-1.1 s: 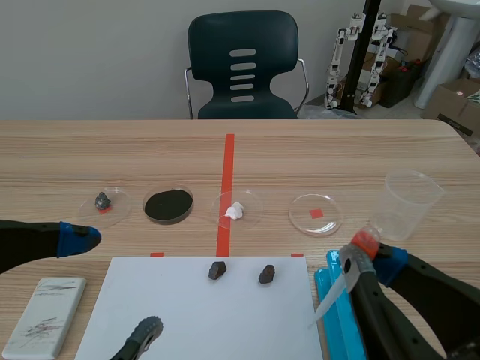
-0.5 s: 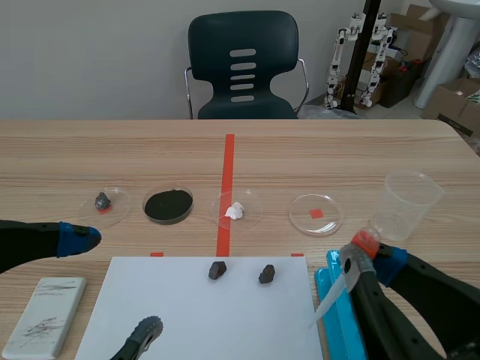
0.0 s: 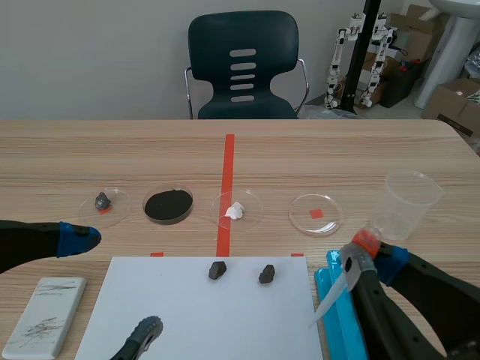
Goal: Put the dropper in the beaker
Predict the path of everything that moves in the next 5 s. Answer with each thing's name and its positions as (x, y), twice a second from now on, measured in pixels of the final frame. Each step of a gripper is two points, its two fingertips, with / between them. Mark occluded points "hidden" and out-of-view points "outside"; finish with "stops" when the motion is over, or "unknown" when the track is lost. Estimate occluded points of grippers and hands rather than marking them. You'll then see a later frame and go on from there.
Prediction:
clear plastic dropper with red band: (346, 271) (396, 214) (447, 158) (467, 133) (442, 154) (419, 173) (406, 183) (412, 185) (401, 182) stops
robot's right gripper: (361, 252)/(366, 250) (475, 167)/outside outside outside (433, 122)/(436, 122) (427, 152)/(430, 152) (400, 158)/(430, 155) (384, 160)/(454, 153) (383, 174)/(458, 163) stops

